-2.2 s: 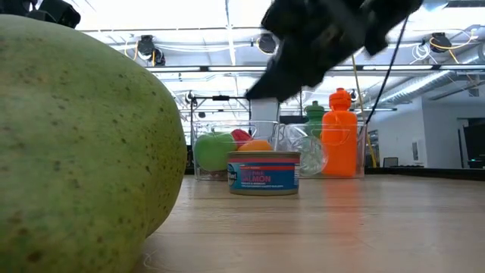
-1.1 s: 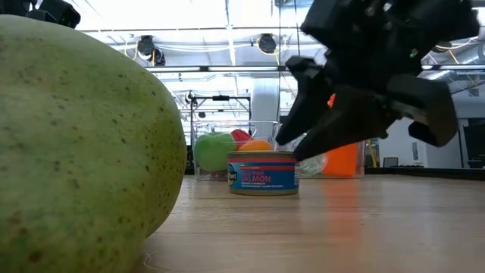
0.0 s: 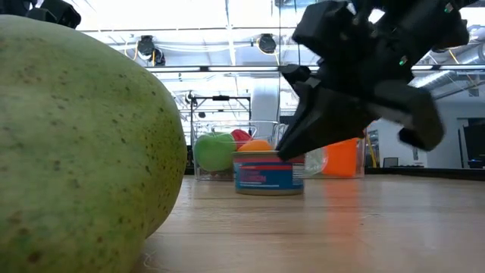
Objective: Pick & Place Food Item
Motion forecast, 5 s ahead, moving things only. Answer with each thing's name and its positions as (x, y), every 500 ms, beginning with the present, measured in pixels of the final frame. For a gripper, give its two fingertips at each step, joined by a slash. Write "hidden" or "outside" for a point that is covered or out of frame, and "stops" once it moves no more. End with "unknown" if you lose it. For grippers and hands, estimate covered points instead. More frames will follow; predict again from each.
blue salmon can: (269, 173) (266, 129) (263, 104) (259, 80) (252, 69) (247, 64) (219, 62) (173, 58) (127, 55) (116, 17) hidden
robot's left gripper: (128, 62)/(127, 60) (130, 61)/(128, 59) (154, 52)/(131, 52) (219, 38)/(205, 63) (238, 52)/(233, 85) (244, 50)/(241, 74) (242, 57)/(240, 70) (208, 56)/(208, 71) (127, 54)/(133, 65) (116, 30)/(119, 38) (111, 57)/(89, 53)
robot's right gripper: (278, 161)/(278, 160) (269, 102)/(269, 102) (267, 76)/(267, 76) (261, 53)/(261, 53) (252, 39)/(252, 39) (250, 33)/(250, 33) (250, 34)/(250, 34) (258, 33)/(256, 34) (302, 46)/(299, 49) (322, 41)/(319, 44) (322, 34)/(319, 37)

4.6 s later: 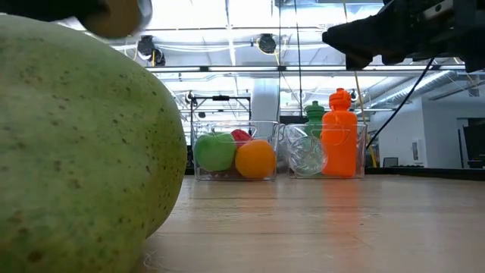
robot's left gripper: (118, 5)/(111, 9) (106, 70)/(84, 65) (95, 101)/(86, 95) (87, 98)/(84, 97) (50, 113)/(48, 122) (56, 127)/(52, 143) (71, 120)/(59, 147) (84, 105)/(74, 118) (66, 101)/(64, 101) (52, 134)/(52, 135) (110, 27)/(107, 24)

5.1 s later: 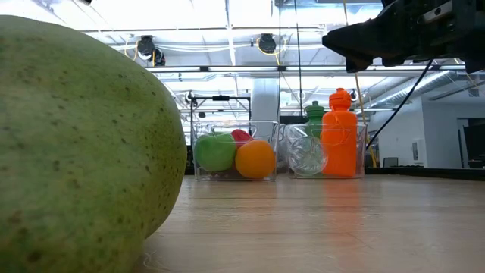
robot's left gripper: outside outside (145, 40)/(142, 38) (112, 39)/(109, 36) (107, 31)/(102, 27) (65, 8)/(53, 0) outside (128, 4)/(125, 2) (115, 4)/outside outside outside
robot's right gripper: (322, 44)/(319, 47) (322, 45)/(319, 47) (323, 46)/(319, 49) (323, 48)/(319, 50) (322, 48)/(319, 51) (318, 51)/(316, 54) (320, 54)/(317, 56) outside/(267, 0) outside (223, 4)/(223, 4) (270, 7)/(270, 7)

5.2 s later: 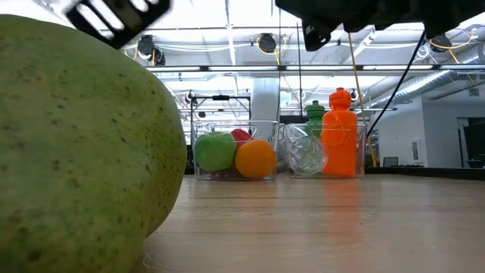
green pear: (76, 150) (188, 150) (301, 150) (391, 150) (393, 150) (394, 150) (416, 150) (262, 156) (206, 159) (189, 161) (189, 161)
robot's left gripper: outside outside (168, 172)/(157, 164) (273, 133)/(272, 130) outside outside (165, 9)/(163, 4) (160, 16)/(158, 11) (155, 29)/(151, 25) (172, 34)/(168, 31) (152, 56)/(146, 52)
robot's right gripper: (273, 8)/(273, 8) outside (283, 10)/(283, 11) (308, 26)/(308, 26) outside outside outside (275, 144)/(275, 145) (224, 154)/(224, 154) (223, 70)/(223, 71) (242, 77)/(242, 78)

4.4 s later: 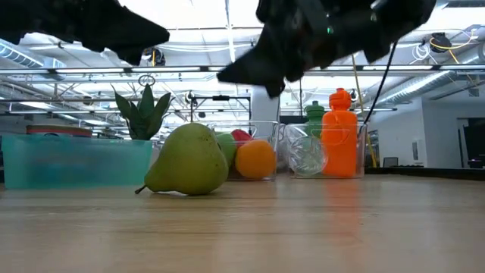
blue salmon can: (59, 142) (59, 142) (59, 142) (59, 142) (57, 142) (51, 142) (45, 142) stops
green pear: (189, 161) (189, 161) (189, 161) (189, 161) (194, 161) (205, 160) (217, 160) (218, 160) (219, 159) (225, 159) (233, 159)
teal plastic bin: (77, 162) (77, 162) (77, 162) (77, 162) (74, 162) (69, 162) stops
robot's left gripper: (169, 34)/(166, 30) (155, 47)/(150, 43) (165, 113)/(161, 112) (176, 121)/(155, 117) (192, 146)/(169, 151) (199, 169)/(189, 178) (187, 182)/(181, 187) (189, 183)/(188, 185) (198, 160)/(198, 162) (190, 129)/(189, 129) (205, 142)/(205, 142)
robot's right gripper: (217, 87)/(218, 88) (239, 61)/(239, 62) (248, 101)/(247, 103) (250, 100)/(245, 104) (250, 100)/(245, 104) (250, 99)/(245, 104) (251, 101)/(246, 106) (251, 101)/(246, 106) (251, 101)/(246, 106) (253, 106)/(249, 110) (255, 110)/(250, 113)

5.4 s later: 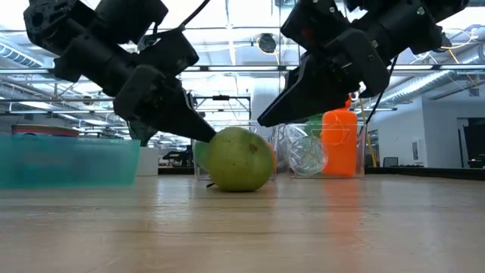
green pear: (239, 159) (239, 159) (239, 159) (236, 159) (251, 161) (241, 161) (240, 162) (242, 162) stops
robot's left gripper: (221, 135)/(220, 135) (216, 125)/(215, 125) (216, 112)/(213, 111) (215, 139)/(213, 139) (211, 148)/(211, 149) (213, 146)/(213, 147) (208, 146)/(206, 146) (211, 138)/(209, 138) (214, 136)/(211, 137) stops
robot's right gripper: (260, 127)/(258, 127) (269, 118)/(270, 117) (270, 155)/(270, 155) (262, 150)/(262, 150) (256, 134)/(256, 134) (256, 136)/(256, 136) (258, 143)/(258, 143) (258, 143)/(258, 143) (260, 124)/(259, 125) (319, 110)/(308, 110) (316, 188)/(303, 184)

